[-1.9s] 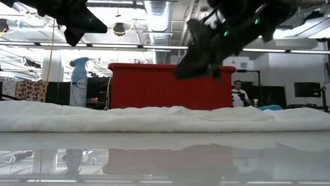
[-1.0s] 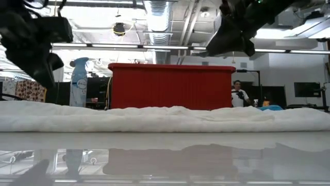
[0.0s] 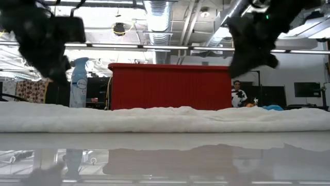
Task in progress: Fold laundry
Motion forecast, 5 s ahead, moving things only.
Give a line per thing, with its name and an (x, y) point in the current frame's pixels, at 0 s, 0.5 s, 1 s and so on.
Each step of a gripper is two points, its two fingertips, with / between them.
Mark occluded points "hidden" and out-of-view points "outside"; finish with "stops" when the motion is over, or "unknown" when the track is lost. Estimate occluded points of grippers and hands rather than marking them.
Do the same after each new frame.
white cloth: (167, 119) (167, 119) (157, 119) (141, 118) (135, 118) (135, 118) (133, 119) (123, 122) (114, 126) (105, 130) (103, 132)
robot's left gripper: (70, 88)/(70, 88) (88, 69)/(88, 69) (88, 68)/(88, 68) (99, 67)/(99, 67) (103, 38)/(103, 38) (89, 8)/(89, 8) (86, 7)/(86, 7) (83, 19)/(83, 19) (85, 37)/(85, 37) (128, 44)/(128, 43) (170, 61)/(170, 61)
robot's right gripper: (228, 75)/(232, 78) (249, 109)/(249, 109) (236, 128)/(236, 128) (194, 103)/(194, 103) (153, 79)/(153, 79) (68, 79)/(68, 79) (20, 93)/(21, 94) (60, 146)/(61, 146) outside (157, 49)/(158, 49) outside

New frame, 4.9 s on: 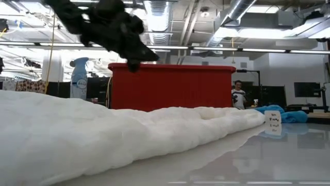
white cloth: (103, 132) (103, 132) (103, 132) (103, 132) (103, 132) (103, 132) (86, 131) (65, 132) (63, 133) (73, 134) (121, 138)
robot's left gripper: (160, 58)/(160, 58) (197, 83)/(197, 83) (199, 104)/(199, 104) (188, 111)/(188, 111) (168, 102)/(168, 102) (166, 119)/(166, 119) (132, 124)/(132, 124) (92, 113)/(92, 113) (95, 63)/(95, 63) (74, 90)/(74, 90) (61, 125)/(61, 125)

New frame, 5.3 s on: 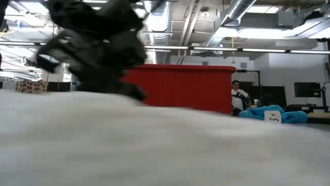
white cloth: (150, 141) (235, 129) (236, 128) (236, 128) (232, 128) (218, 126) (200, 125) (191, 124) (182, 123) (171, 121) (165, 120)
robot's left gripper: (122, 128)/(122, 128) (209, 85)/(209, 85) (172, 66)/(172, 66) (129, 99)/(129, 99) (100, 122)/(100, 122) (83, 125)/(83, 125) (65, 106)/(65, 106) (69, 86)/(69, 86) (61, 91)/(61, 91) (59, 108)/(59, 108) (33, 129)/(33, 129)

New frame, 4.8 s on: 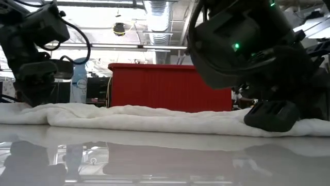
white cloth: (165, 120) (165, 120) (165, 120) (165, 120) (165, 120) (165, 120) (165, 120) (168, 118) (174, 115) (160, 114) (143, 114)
robot's left gripper: (39, 127)/(39, 127) (46, 110)/(46, 110) (108, 35)/(108, 35) (153, 8)/outside (170, 36)/(170, 16) (168, 47)/(170, 30) (165, 55)/(167, 38) (161, 65)/(163, 51) (152, 77)/(154, 67) (150, 96)/(152, 89) (147, 125)/(149, 119)
robot's right gripper: outside outside outside outside (314, 114)/outside (314, 139)/outside (324, 141)/outside (312, 122)/(314, 122) (262, 89)/(264, 90) (225, 77)/(227, 77) (185, 90)/(187, 91)

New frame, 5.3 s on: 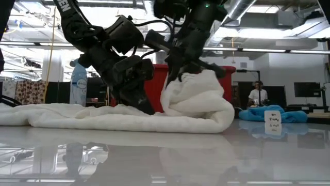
white cloth: (132, 115) (131, 114) (130, 113) (128, 112) (125, 112) (125, 112) (125, 112) (121, 110) (116, 111) (112, 113) (108, 114)
robot's left gripper: (151, 123)/(153, 117) (151, 123)/(153, 117) (150, 123)/(153, 117) (146, 118)/(148, 112) (129, 109)/(129, 105) (118, 62)/(118, 57) (106, 19)/(108, 12) (105, 18)/(107, 11) (105, 19)/(107, 11) (105, 20)/(107, 12) (105, 24)/(107, 18)
robot's right gripper: (168, 93)/(170, 94) (150, 85)/(158, 90) (142, 69)/(158, 82) (178, 54)/(194, 61) (199, 56)/(216, 61) (203, 73)/(220, 74) (193, 91)/(207, 92) (156, 72)/(158, 73) (135, 55)/(137, 58) (111, 71)/(115, 75) (94, 57)/(102, 67)

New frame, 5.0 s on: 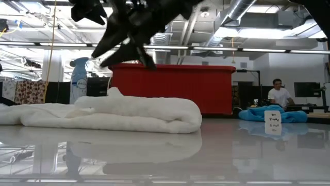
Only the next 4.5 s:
robot's left gripper: (105, 24)/(107, 18) (116, 17)/(116, 9) (106, 62)/(106, 56) (113, 90)/(115, 81) (111, 96)/(113, 90) (106, 93)/(106, 93) (100, 96)/(99, 92) (109, 82)/(108, 77) (112, 94)/(111, 88) (117, 84)/(117, 84)
robot's right gripper: (94, 57)/(102, 67) (160, 70)/(166, 72) (206, 37)/(211, 39) (227, 23)/(233, 25) (232, 18)/(238, 21) (215, 32)/(222, 34) (217, 35)/(224, 37) stops

